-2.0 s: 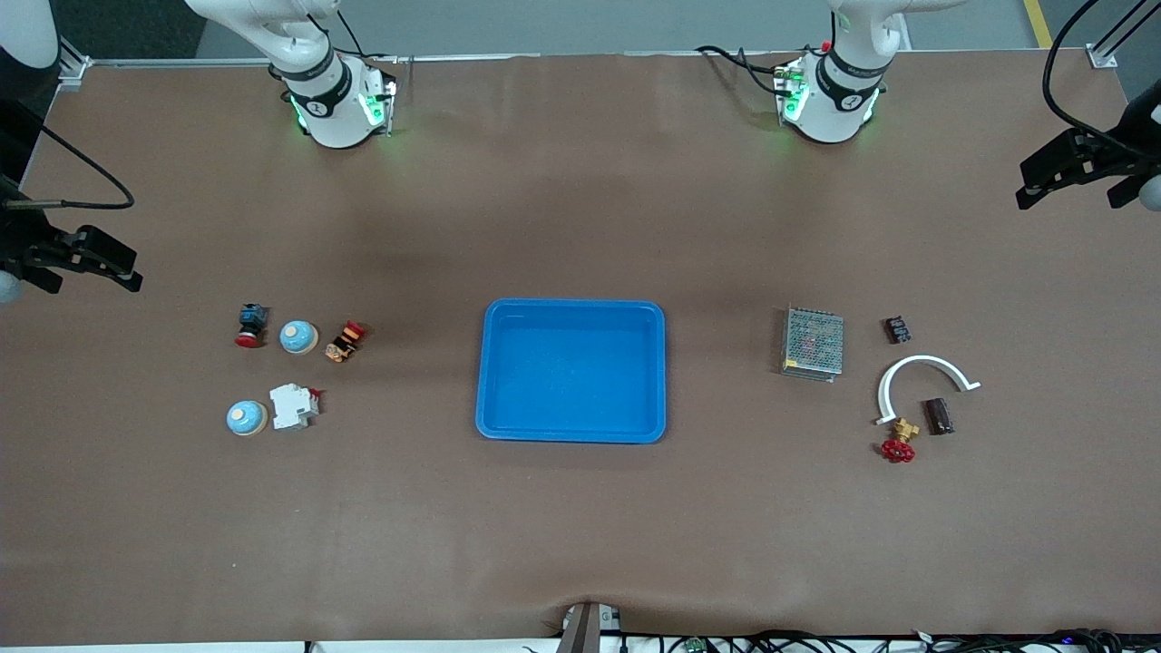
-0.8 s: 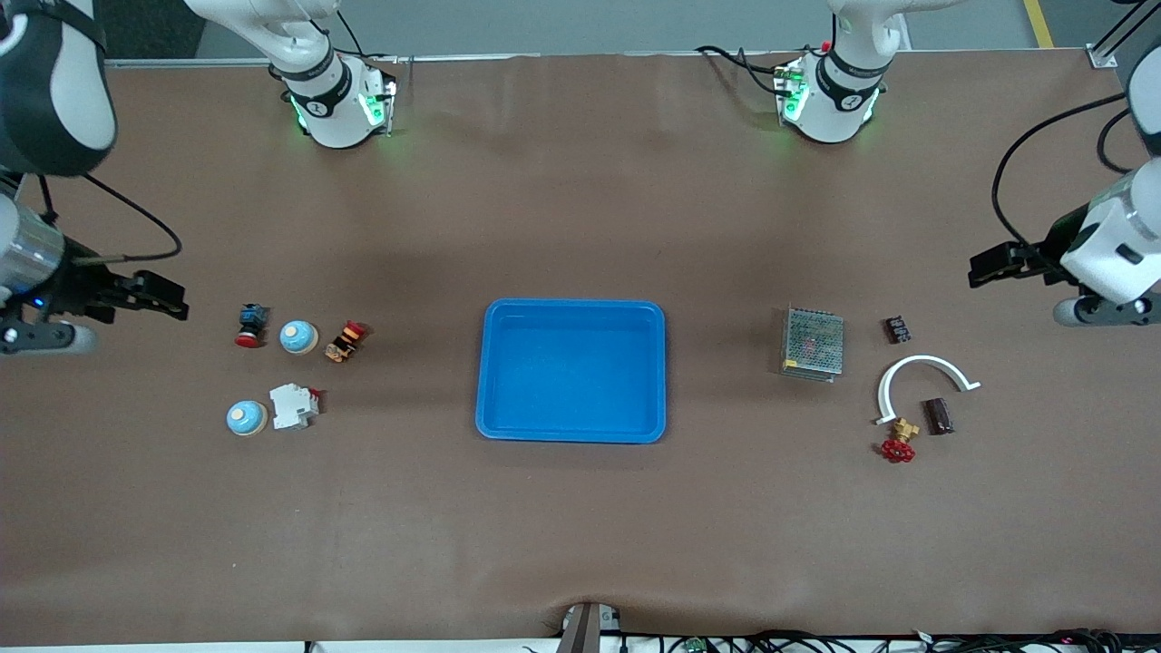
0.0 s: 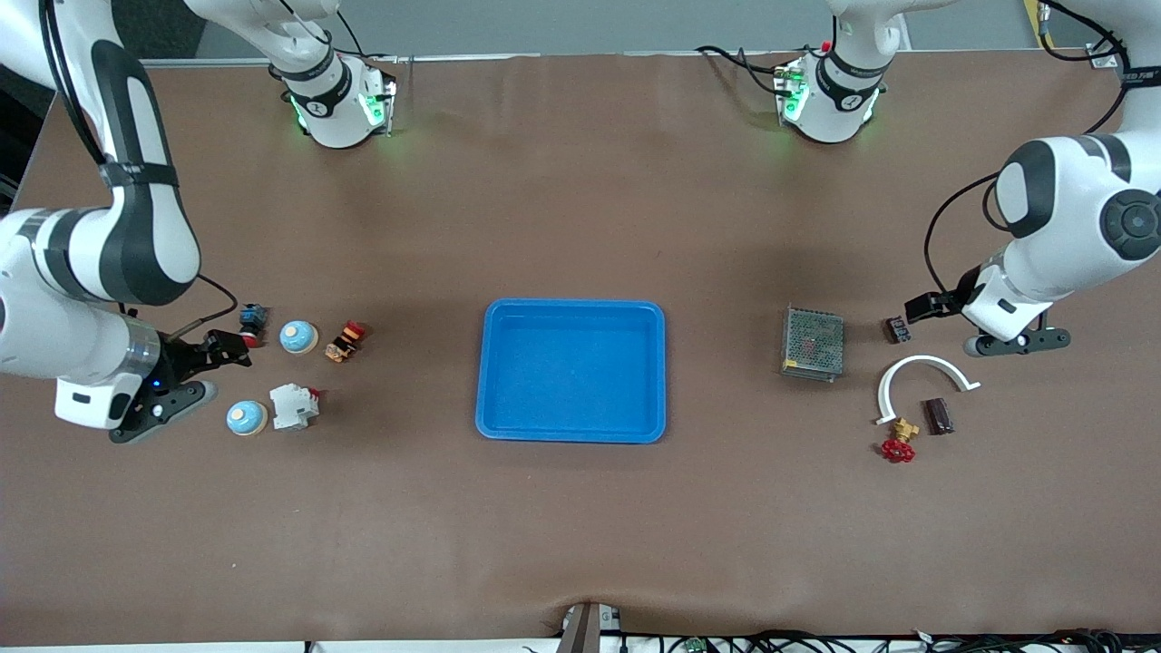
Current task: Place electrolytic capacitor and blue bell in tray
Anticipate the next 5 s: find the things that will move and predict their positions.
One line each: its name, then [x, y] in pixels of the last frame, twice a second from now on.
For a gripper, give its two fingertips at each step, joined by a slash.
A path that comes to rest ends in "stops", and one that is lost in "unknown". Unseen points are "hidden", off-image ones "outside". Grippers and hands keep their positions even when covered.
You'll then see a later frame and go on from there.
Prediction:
small black electrolytic capacitor: [896, 328] [896, 328] [896, 328] [898, 328] [909, 334] [829, 336] [745, 318] [662, 322] [620, 336] stops
robot's left gripper: [910, 319]/[962, 313] [893, 324]/[934, 318] [887, 331]/[920, 324] [891, 332]/[906, 329] [900, 343]/[917, 340] [822, 348]/[840, 344] [746, 326]/[763, 321] [661, 325]/[676, 316] [622, 333]/[635, 322] [622, 339]/[634, 328] [615, 353]/[639, 330]
robot's right gripper: [194, 393]/[245, 362] [194, 429]/[231, 385] [204, 438]/[234, 392] [212, 440]/[241, 395] [220, 436]/[248, 393] [226, 433]/[253, 391] [231, 432]/[258, 390] [233, 432]/[259, 391] [234, 432]/[260, 391] [238, 429]/[257, 401] [240, 429]/[258, 401]

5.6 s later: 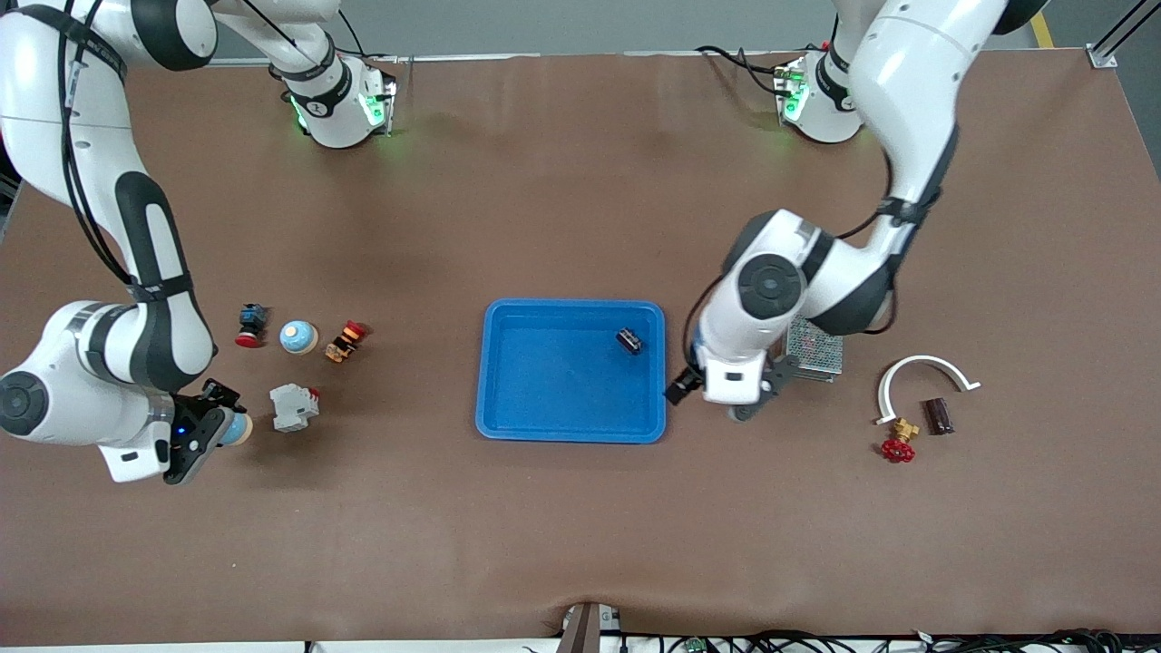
long dark electrolytic capacitor: [938, 415] hidden [938, 415] [938, 415] [938, 415] [938, 415] [941, 417] [944, 423] [916, 430] [824, 422] [709, 400]
blue bell: [232, 428] [258, 408] [312, 388] [372, 373] [432, 359] [493, 345] [519, 339] hidden hidden hidden hidden
robot's left gripper: [675, 394]/[711, 359] [796, 416]/[837, 385] [901, 418]/[948, 396] [950, 415]/[995, 399] [940, 423]/[980, 410] [934, 421]/[966, 410] [934, 418]/[950, 412] [943, 424]/[959, 419] [914, 435]/[931, 430] [819, 433]/[835, 425] [704, 403]/[719, 394]
robot's right gripper: [219, 440]/[240, 410] [232, 422]/[260, 397] [302, 387]/[333, 371] [363, 365]/[398, 357] [466, 341]/[503, 341] [499, 336]/[534, 337] [507, 337]/[540, 338] [512, 337]/[544, 337] [517, 335]/[548, 335] [517, 334]/[551, 334] [507, 328]/[554, 327]

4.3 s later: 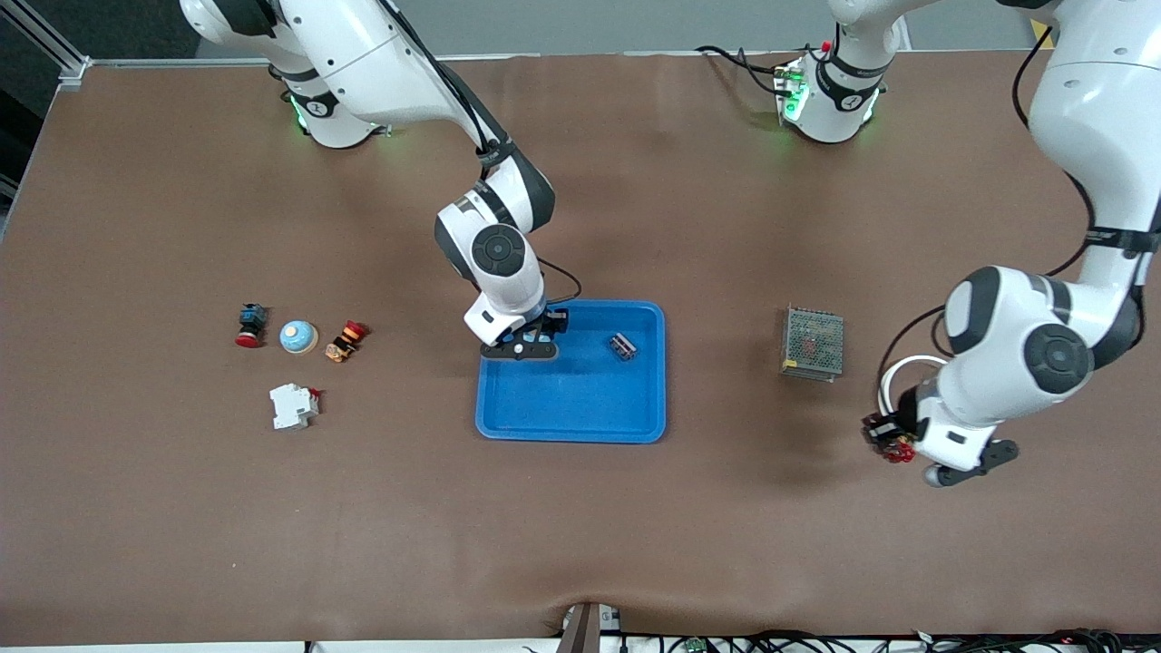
long dark electrolytic capacitor: [880, 432] [749, 408] [655, 390] [627, 389] [611, 388] [615, 390] [615, 390] [612, 396] stops
robot's left gripper: [870, 437]/[886, 430] [748, 415]/[764, 406] [658, 393]/[671, 383] [611, 391]/[621, 378] [607, 394]/[617, 380] [606, 419]/[635, 384] [700, 430]/[743, 396] [795, 392]/[847, 359] [848, 365]/[908, 337] [902, 314]/[971, 296] [960, 247]/[1034, 231]
robot's right gripper: [519, 334]/[550, 334] [511, 333]/[557, 333] [478, 317]/[529, 311] [402, 322]/[456, 305] [313, 328]/[363, 298] [264, 343]/[307, 309] [256, 350]/[296, 316] [264, 358]/[302, 325] stops

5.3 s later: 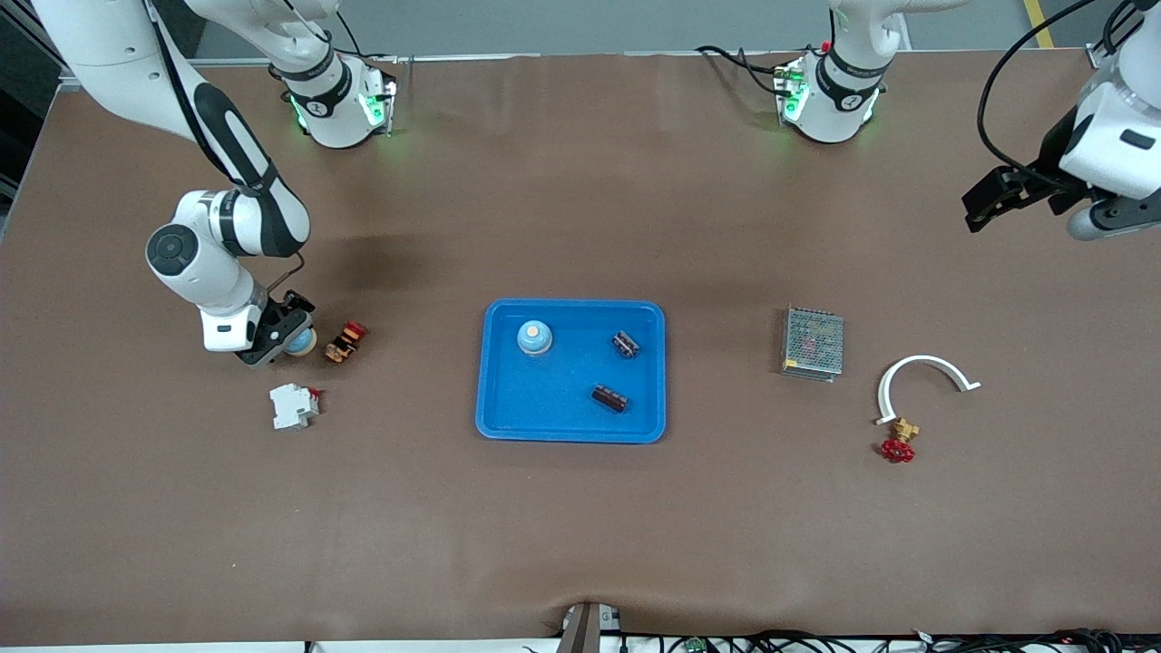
blue bell: [297, 339] [298, 342] [299, 344] [299, 345] [299, 346] [285, 343] [296, 341] [394, 328] [483, 325] [544, 341] [533, 368]
robot's left gripper: [973, 226]/[1049, 210] [971, 210]/[1046, 198] [966, 221]/[1041, 210] [966, 235]/[1040, 224] [958, 250]/[1031, 240] [961, 250]/[1034, 240] [961, 250]/[1034, 240] [975, 253]/[1047, 241] stops
robot's right gripper: [270, 358]/[306, 326] [274, 358]/[309, 326] [284, 357]/[310, 333] [284, 357]/[310, 333] [285, 358]/[311, 335] [269, 355]/[295, 330] [282, 352]/[310, 328] [377, 330]/[413, 318] [465, 320]/[502, 319] [527, 334]/[562, 336] [517, 363]/[551, 365]

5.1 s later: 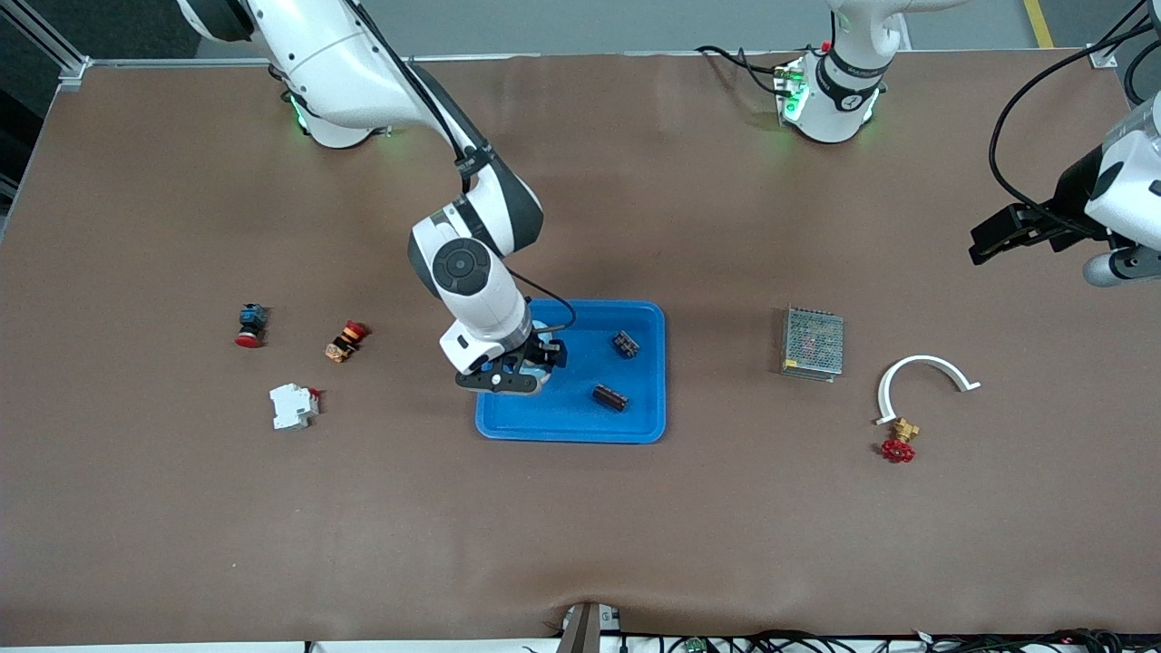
robot's left gripper: [975, 258]/[1048, 246] [977, 259]/[1049, 246] [974, 262]/[1046, 250] [967, 267]/[1038, 255] [967, 269]/[1038, 257] [971, 268]/[1043, 256] [973, 267]/[1045, 255] [971, 266]/[1043, 255] [981, 256]/[1055, 245] [994, 234]/[1073, 226] [995, 219]/[1073, 211]
robot's right gripper: [516, 366]/[550, 369] [506, 384]/[539, 385] [508, 388]/[540, 389] [502, 387]/[547, 389] [505, 379]/[554, 380] [479, 332]/[534, 330] [403, 268]/[466, 265] [294, 231]/[360, 229] [185, 254]/[250, 247] [115, 275]/[180, 270] [79, 283]/[147, 283]

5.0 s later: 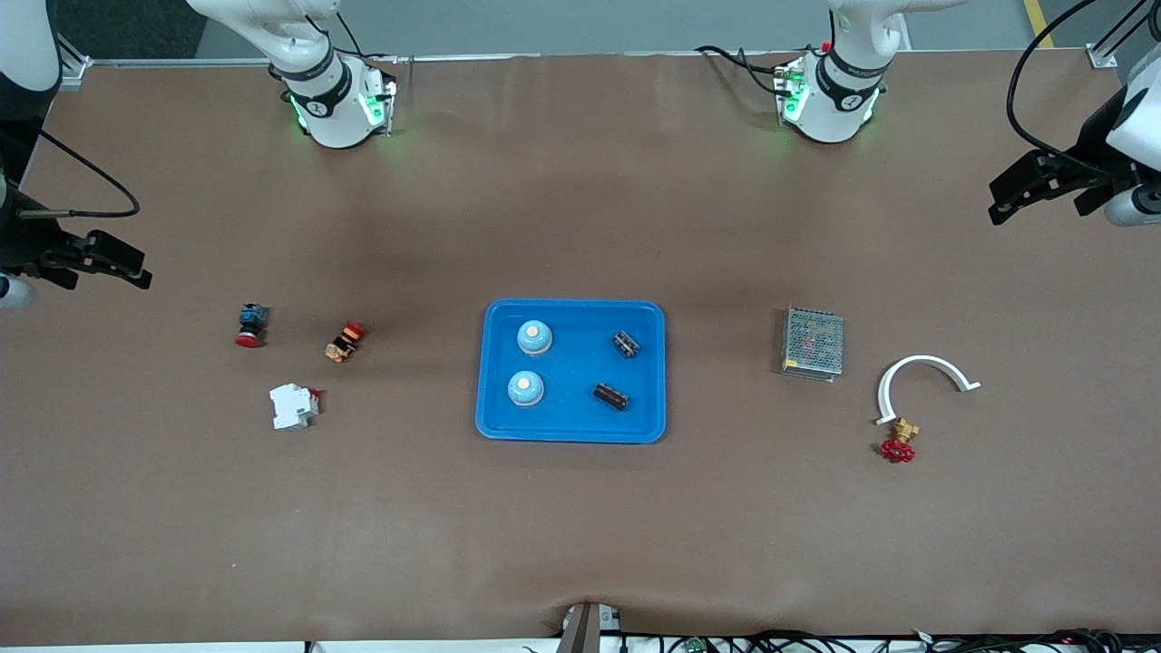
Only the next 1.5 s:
robot's right gripper: [79, 283]/[147, 283] [78, 260]/[146, 263] stops

